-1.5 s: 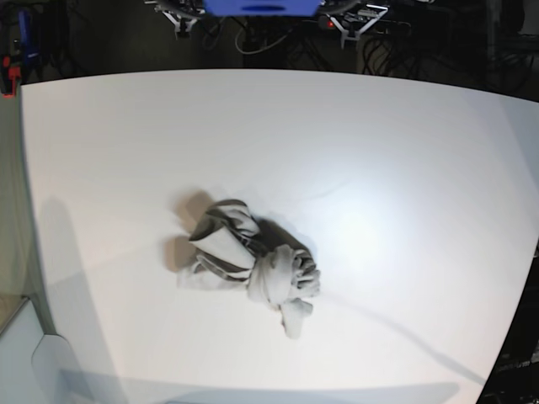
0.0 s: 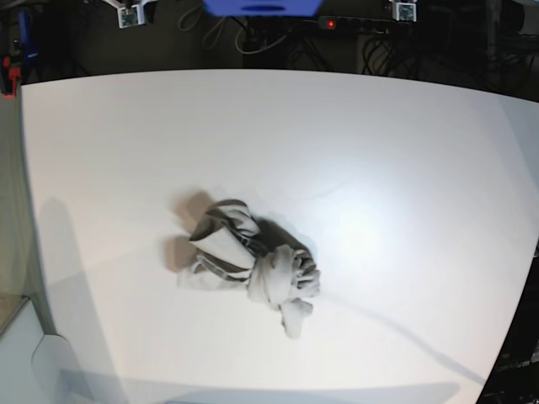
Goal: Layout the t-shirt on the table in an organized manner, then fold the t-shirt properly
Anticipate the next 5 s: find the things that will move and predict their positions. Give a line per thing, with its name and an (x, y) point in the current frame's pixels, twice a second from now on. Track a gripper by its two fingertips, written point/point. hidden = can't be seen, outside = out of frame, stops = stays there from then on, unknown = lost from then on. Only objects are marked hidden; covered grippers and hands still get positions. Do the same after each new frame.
robot's left gripper: (385, 10)/(385, 10) (395, 58)/(395, 58) (405, 110)/(395, 109) (410, 165)/(390, 164) (413, 178)/(393, 178) (413, 178)/(393, 177) (412, 176)/(392, 175) (412, 177)/(393, 176) (412, 179)/(392, 178) (412, 199)/(392, 199) (398, 203)/(378, 203)
robot's right gripper: (151, 23)/(150, 24) (144, 79)/(143, 79) (144, 150)/(136, 151) (198, 225)/(181, 232) (226, 223)/(213, 231) (229, 236)/(216, 244) (226, 239)/(214, 246) (225, 236)/(221, 239) (225, 265)/(223, 266) (221, 267)/(220, 268) (225, 232)/(201, 247)

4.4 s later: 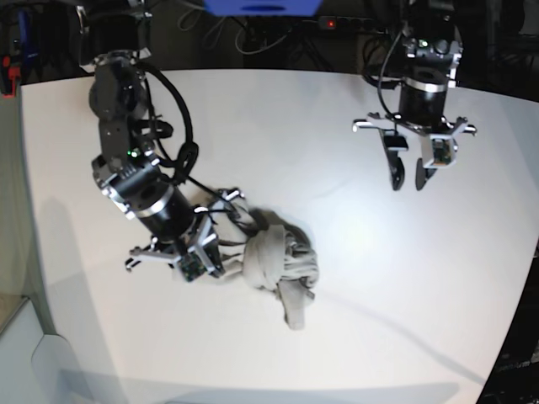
grey t-shirt: (248, 255) (248, 255) (248, 254) (250, 260) (256, 278) (261, 296) (269, 303) (278, 304) (286, 279) (291, 258) (290, 272)
robot's left gripper: (412, 185)/(392, 185) (398, 203)/(378, 204) (399, 203)/(379, 204) (398, 206)/(377, 206) (398, 202)/(378, 202) (397, 192)/(377, 193) (395, 193)/(375, 193) (397, 193)/(377, 193) (398, 193)/(377, 194) (398, 197)/(378, 198) (394, 197)/(373, 198)
robot's right gripper: (221, 271)/(220, 272) (221, 238)/(206, 248) (233, 216)/(203, 235) (216, 228)/(215, 229) (222, 302)/(220, 303) (228, 347)/(226, 349) (256, 327)/(254, 328) (272, 322)/(270, 323) (274, 319)/(272, 321) (287, 313)/(285, 315) (287, 314)/(285, 315)

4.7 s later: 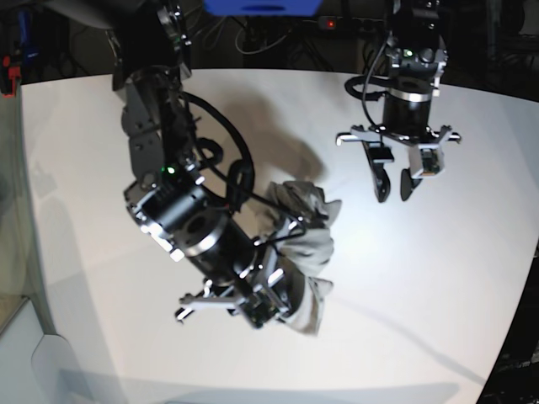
grey t-shirt: (293, 250) (288, 286) (303, 270) (315, 256) (314, 255) (314, 256) (316, 260) (316, 257) (316, 258) (317, 261) (318, 262)
robot's left gripper: (398, 197)/(377, 198) (391, 195)/(371, 196) (341, 187)/(322, 186) (330, 176)/(310, 174) (320, 178)/(300, 174) (330, 178)/(292, 171) (329, 193)/(290, 188) (335, 191)/(297, 186) (334, 197)/(297, 193) (334, 201)/(297, 197) (324, 207)/(302, 205)
robot's right gripper: (286, 314)/(284, 315) (287, 314)/(285, 315) (312, 293)/(310, 295) stops

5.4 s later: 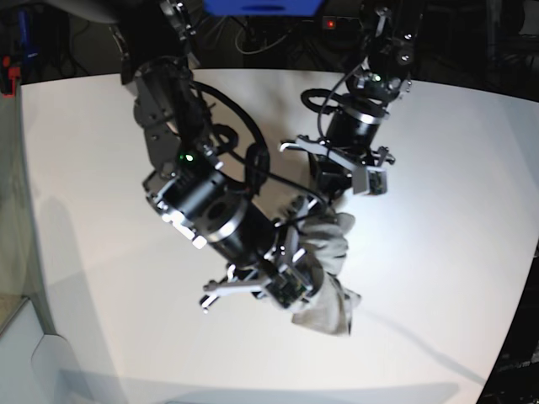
grey t-shirt: (317, 263) (305, 247) (320, 241) (403, 190) (379, 207) (273, 224) (302, 173) (317, 153) (322, 155) (323, 157) (324, 164)
robot's left gripper: (315, 207)/(312, 207) (354, 208)/(352, 208) (405, 205)/(403, 205) (464, 215)/(462, 216) (400, 236)/(398, 237) (328, 229)/(325, 228) (369, 183)/(367, 183) (383, 165)/(380, 165) (388, 154)/(386, 154) (388, 151)/(386, 151) (390, 149)/(387, 148)
robot's right gripper: (310, 294)/(309, 295) (267, 306)/(266, 307) (209, 319)/(208, 319) (179, 312)/(178, 312) (214, 299)/(213, 300) (187, 300)/(186, 301) (243, 278)/(236, 282) (330, 202)/(318, 212) (351, 157)/(329, 179) (349, 157)/(328, 178) (339, 160)/(332, 167)

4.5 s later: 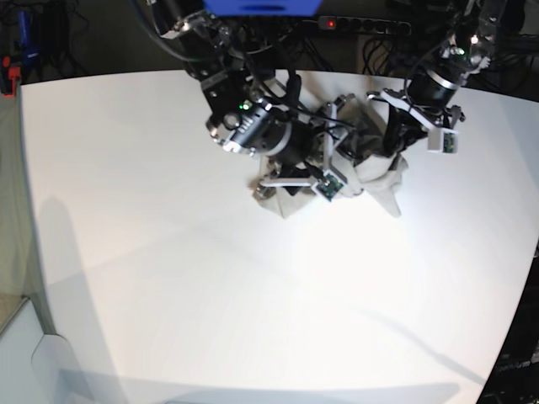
grey t-shirt: (323, 157) (324, 164) (328, 181) (336, 213) (380, 193) (393, 176) (291, 230) (256, 234) (280, 199) stops
robot's left gripper: (388, 151)/(386, 151) (390, 149)/(387, 148) (381, 162)/(378, 162) (424, 195)/(422, 195) (474, 193)/(473, 193) (440, 215)/(438, 216) (314, 293)/(312, 292) (349, 211)/(347, 211) (350, 181)/(348, 181) (350, 177)/(348, 177) (352, 176)/(350, 176)
robot's right gripper: (349, 157)/(328, 178) (339, 160)/(332, 167) (316, 206)/(314, 208) (280, 256)/(278, 258) (234, 289)/(233, 289) (240, 279)/(239, 280) (183, 285)/(181, 285) (155, 263)/(154, 263) (251, 245)/(229, 258) (266, 225)/(244, 238) (273, 218)/(253, 230)

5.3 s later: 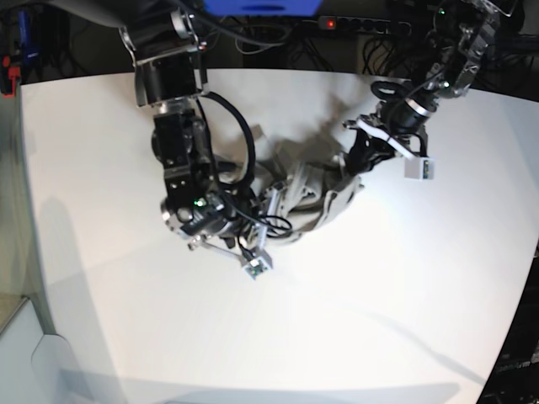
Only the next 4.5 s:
grey t-shirt: (281, 197) (288, 208) (290, 214) (271, 221) (233, 233) (233, 233) (233, 233) (235, 233) (245, 232) (256, 232)
robot's left gripper: (352, 173)/(350, 173) (387, 198)/(385, 198) (398, 179)/(397, 179) (443, 168)/(443, 168) (448, 181)/(448, 181) (392, 226)/(368, 234) (356, 236)/(325, 244) (336, 220)/(301, 224) (325, 227)/(304, 230) (331, 228)/(329, 228)
robot's right gripper: (262, 225)/(260, 227) (240, 254)/(238, 255) (210, 265)/(207, 266) (188, 272)/(186, 273) (185, 268)/(182, 268) stops

